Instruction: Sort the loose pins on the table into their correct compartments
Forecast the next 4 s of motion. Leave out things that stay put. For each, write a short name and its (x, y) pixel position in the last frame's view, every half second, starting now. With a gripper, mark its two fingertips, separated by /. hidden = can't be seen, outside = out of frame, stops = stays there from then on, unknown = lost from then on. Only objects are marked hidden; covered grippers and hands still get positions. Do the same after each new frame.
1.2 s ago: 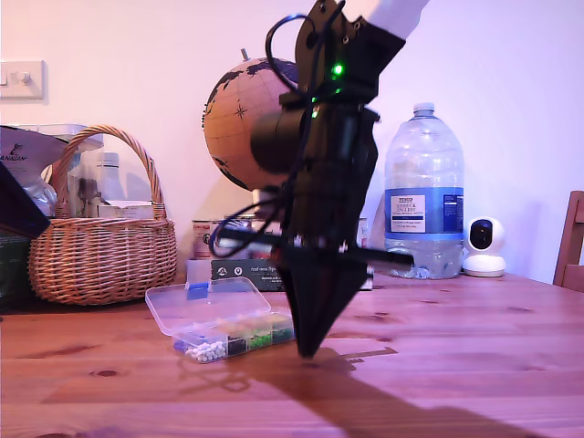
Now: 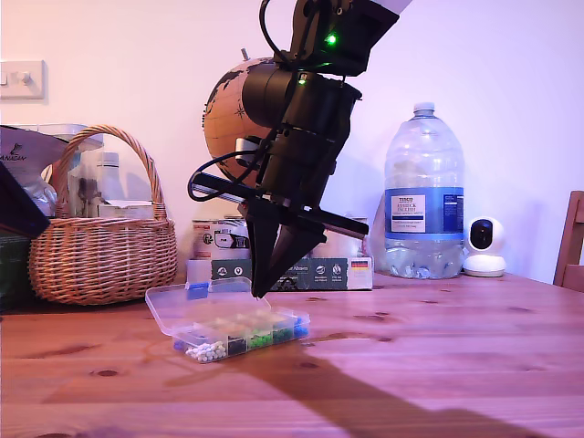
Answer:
small pin: (258, 297) (255, 303) (252, 308) hidden hidden hidden hidden hidden hidden
left gripper: (46, 227)/(49, 223) (45, 228)/(49, 223) (45, 228)/(48, 223) (44, 229)/(47, 224) (46, 226)/(50, 222) (64, 202)/(69, 196) (93, 137)/(98, 129) (89, 80)/(92, 73) (81, 63)/(84, 56)
right gripper: (255, 296)/(260, 297) (251, 301)/(257, 302) (248, 306)/(254, 307) (249, 308)/(257, 309) (258, 299)/(264, 300) (281, 236)/(287, 237) (296, 123)/(300, 125) (353, 101)/(356, 103) (395, 73)/(399, 76)

